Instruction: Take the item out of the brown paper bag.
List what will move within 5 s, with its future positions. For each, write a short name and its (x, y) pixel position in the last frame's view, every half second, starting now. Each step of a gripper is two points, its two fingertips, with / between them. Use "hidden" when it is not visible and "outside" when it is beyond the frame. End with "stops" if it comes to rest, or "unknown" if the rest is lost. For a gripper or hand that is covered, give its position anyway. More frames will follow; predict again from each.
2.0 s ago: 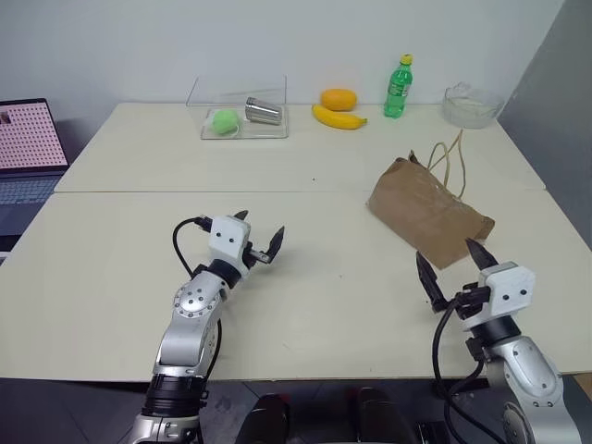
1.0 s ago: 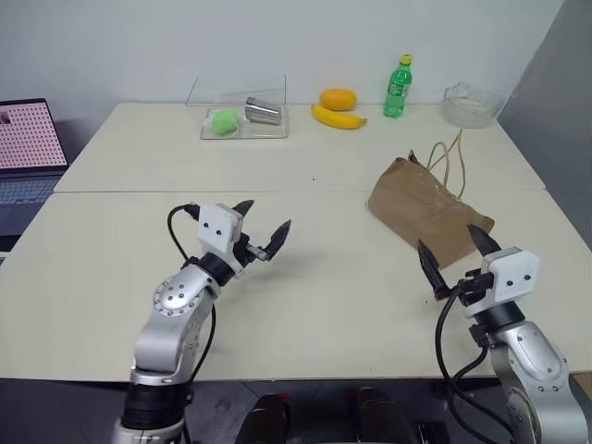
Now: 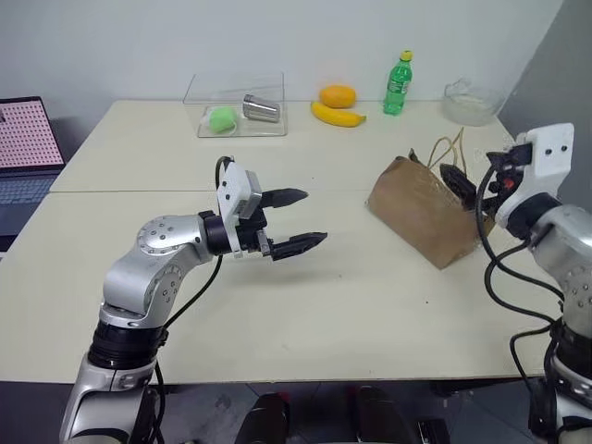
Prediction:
brown paper bag: (429, 210) (431, 210) (428, 201) (407, 170) (327, 166) (326, 168) (329, 170) (334, 175) (342, 178) stops
left gripper: (308, 194)/(327, 234) (307, 191)/(327, 231) (299, 206)/(317, 245) (289, 231)/(312, 267) (278, 225)/(304, 258) (278, 223)/(304, 256) (277, 220)/(304, 253) (276, 217)/(302, 250) (275, 213)/(302, 246) (274, 210)/(301, 243) (279, 200)/(302, 224)
right gripper: (440, 165)/(487, 153) (458, 151)/(465, 148) (452, 131)/(457, 127) (402, 90)/(406, 83) (332, 79)/(336, 73) (325, 85)/(328, 79) (328, 93)/(331, 87) (333, 111)/(338, 104) (345, 139)/(356, 119) (367, 191)/(389, 153) (372, 219)/(413, 198)

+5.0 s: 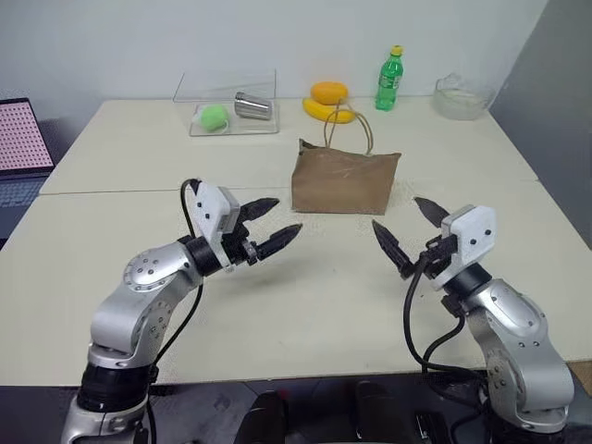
brown paper bag: (342, 178) (342, 178) (342, 178) (344, 186) (348, 196) (349, 222) (350, 228) (350, 228) (350, 228) (352, 214) (357, 215)
left gripper: (279, 200)/(302, 224) (285, 135)/(289, 139) (306, 140)/(311, 146) (317, 162)/(320, 166) (310, 205)/(309, 210) (284, 232)/(281, 246) (311, 247)/(294, 295) (347, 252)/(330, 293) (365, 269)/(358, 289) (380, 227)/(379, 230) (381, 218)/(379, 222)
right gripper: (372, 219)/(413, 198) (376, 209)/(422, 182) (372, 220)/(417, 195) (373, 234)/(415, 210) (369, 241)/(410, 215) (373, 255)/(411, 228) (372, 284)/(405, 254) (364, 302)/(396, 269) (361, 311)/(390, 277) (345, 333)/(366, 289) (330, 303)/(339, 284)

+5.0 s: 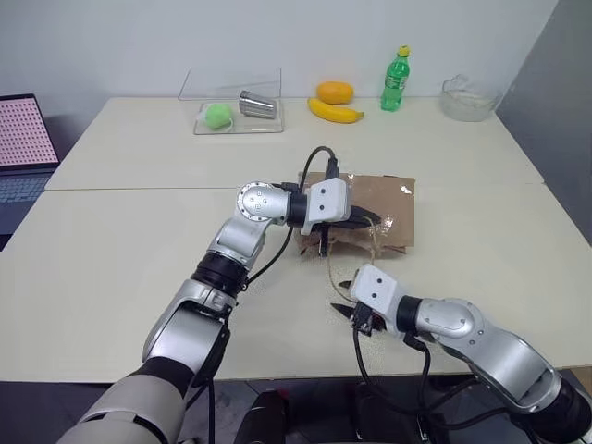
brown paper bag: (357, 215) (357, 210) (358, 203) (357, 204) (357, 207) (358, 210) (359, 212) (359, 214) (357, 216) (356, 212) (354, 202)
left gripper: (381, 218)/(379, 222) (382, 188)/(381, 192) (387, 108)/(386, 113) (390, 117)/(389, 122) (393, 126)/(392, 131) (401, 126)/(400, 131) (400, 122)/(399, 127) (400, 121)/(399, 126) (400, 126)/(399, 130) (388, 122)/(388, 127) (385, 122)/(384, 127)
right gripper: (330, 303)/(339, 284) (340, 301)/(346, 297) (348, 297)/(353, 293) (349, 297)/(355, 286) (357, 283)/(370, 258) (363, 265)/(380, 230) (338, 247)/(347, 208) (319, 235)/(322, 194) (313, 235)/(320, 193) (309, 243)/(314, 203) (287, 228)/(299, 186)

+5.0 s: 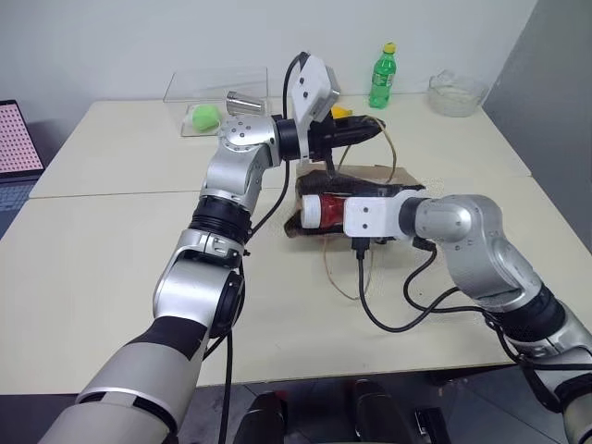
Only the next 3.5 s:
brown paper bag: (354, 202) (355, 201) (356, 201) (358, 203) (359, 201) (360, 192) (357, 180) (353, 177)
red ketchup bottle: (344, 212) (346, 207) (404, 184) (483, 196) (471, 226) (474, 237) (478, 237) (479, 235)
left gripper: (385, 122)/(384, 127) (385, 121)/(384, 126) (384, 123)/(383, 127) (383, 122)/(382, 127) (383, 120)/(382, 125) (377, 107)/(378, 115) (349, 89)/(364, 120) (328, 76)/(350, 114)
right gripper: (287, 228)/(299, 186) (320, 228)/(326, 181) (400, 210)/(413, 174) (473, 210)/(487, 186) (459, 247)/(477, 204) (413, 249)/(446, 206) (394, 229)/(433, 192) (388, 221)/(429, 186)

